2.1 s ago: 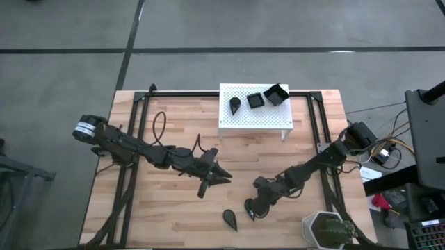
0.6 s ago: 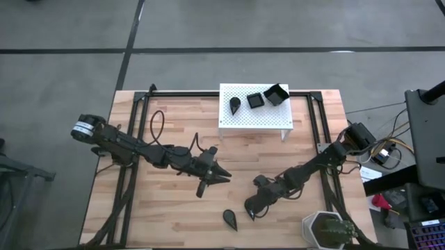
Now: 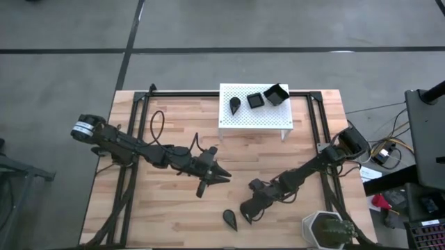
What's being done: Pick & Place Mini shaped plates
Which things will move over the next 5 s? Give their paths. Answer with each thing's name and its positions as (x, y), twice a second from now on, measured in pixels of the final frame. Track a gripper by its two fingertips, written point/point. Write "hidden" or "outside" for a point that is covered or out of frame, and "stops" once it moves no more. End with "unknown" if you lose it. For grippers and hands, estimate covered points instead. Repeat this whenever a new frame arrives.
black teardrop mini plate: (247, 212) (248, 210) (246, 193) (251, 162) (254, 146) (250, 141) (241, 140) (240, 140) (239, 140) (236, 138) (233, 131)
robot's left gripper: (231, 176)/(230, 180) (231, 176)/(230, 180) (231, 174)/(230, 179) (233, 164)/(233, 169) (235, 151)/(236, 156) (235, 143)/(236, 148) (235, 139)/(236, 143) (234, 137)/(236, 141) (235, 138)/(235, 138) (234, 134)/(235, 134) (231, 127)/(231, 127)
robot's right gripper: (250, 210)/(252, 209) (250, 207)/(250, 207) (246, 189)/(246, 189) (251, 158)/(251, 158) (258, 143)/(258, 143) (254, 138)/(254, 138) (246, 137)/(246, 137) (245, 138)/(245, 138) (244, 138)/(244, 138) (239, 141)/(243, 138) (244, 150)/(249, 144)

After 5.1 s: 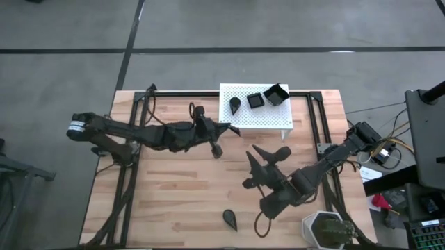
black teardrop mini plate: (232, 129) (227, 112) (227, 103) (231, 100) (233, 102) (233, 102) stops
robot's left gripper: (230, 124)/(230, 124) (223, 106)/(223, 106) (224, 99)/(224, 99) (229, 96)/(229, 96) (230, 96)/(230, 96) (228, 99)/(228, 99) stops
robot's right gripper: (247, 151)/(252, 145) (252, 151)/(252, 151) (255, 155)/(255, 155) (256, 156)/(256, 156) (257, 158)/(257, 158) stops

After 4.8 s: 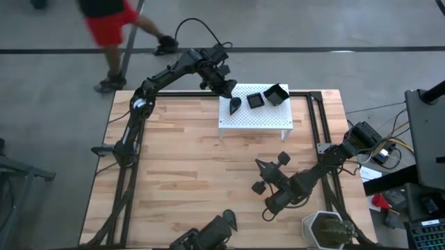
robot's left gripper: (227, 98)/(230, 98) (225, 100)/(228, 102) (229, 108)/(231, 112) (224, 118)/(226, 122) (221, 142)/(221, 148) (217, 159)/(216, 165) (212, 167)/(211, 174) (206, 178)/(205, 184) stops
robot's right gripper: (256, 160)/(256, 160) (256, 160)/(256, 160) (255, 164)/(255, 164) (255, 164)/(255, 164) (252, 165)/(252, 165) (245, 180)/(245, 180) (242, 197)/(243, 197) (238, 209)/(240, 206) (230, 217)/(233, 214) (229, 220)/(232, 217) (233, 216)/(236, 213)

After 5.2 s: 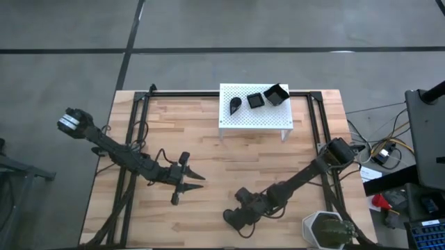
black teardrop mini plate: (231, 218) (230, 219) (228, 218) (227, 207) (228, 185) (232, 173) (236, 161) (234, 157) stops
robot's left gripper: (205, 181)/(203, 187) (205, 181)/(203, 187) (205, 181)/(203, 187) (204, 181)/(203, 188) (205, 177)/(204, 183) (209, 167)/(209, 173) (223, 158)/(224, 164) (227, 158)/(228, 164) (226, 154)/(228, 159) stops
robot's right gripper: (233, 217)/(236, 214) (233, 218)/(236, 215) (233, 217)/(234, 216) (229, 205)/(229, 205) (231, 179)/(231, 179) (241, 158)/(241, 158) (240, 157)/(240, 157) (238, 154)/(239, 154) stops

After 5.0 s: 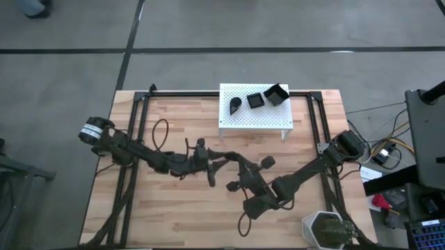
black teardrop mini plate: (234, 157) (233, 155) (232, 152) (232, 151) (232, 153) (232, 152) (231, 151) (231, 151) (229, 150) (220, 135) (225, 121)
robot's left gripper: (228, 154)/(230, 160) (229, 154)/(230, 159) (227, 148)/(229, 153) (225, 144)/(229, 152) (226, 146)/(230, 155) (227, 146)/(229, 153) (227, 146)/(229, 151) (228, 147)/(230, 152) (228, 147)/(228, 147) (219, 131)/(219, 132) (218, 113)/(218, 113)
robot's right gripper: (238, 154)/(238, 154) (238, 153)/(238, 153) (238, 153)/(238, 153) (237, 151)/(237, 151) (236, 150)/(236, 150) (236, 149)/(236, 149) (236, 150)/(236, 150) (236, 150)/(236, 150) (232, 152)/(234, 150) (232, 164)/(239, 157) (235, 175)/(242, 168)

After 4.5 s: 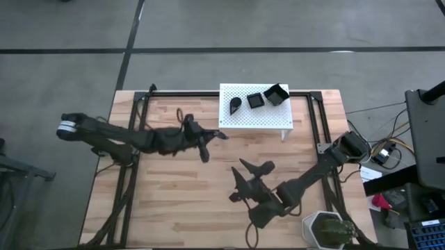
black teardrop mini plate: (220, 135) (225, 121) (229, 107) (233, 97) (233, 98) (233, 100) (233, 102) (234, 104) stops
robot's left gripper: (219, 131)/(219, 132) (218, 113)/(218, 113) (227, 104)/(227, 105) (228, 91)/(228, 91) (226, 96)/(226, 96) (228, 97)/(229, 97) (229, 98)/(229, 98) (229, 100)/(229, 100) stops
robot's right gripper: (232, 164)/(239, 157) (235, 175)/(242, 168) (236, 178)/(242, 170) (237, 179)/(242, 172) (240, 174)/(246, 168) stops

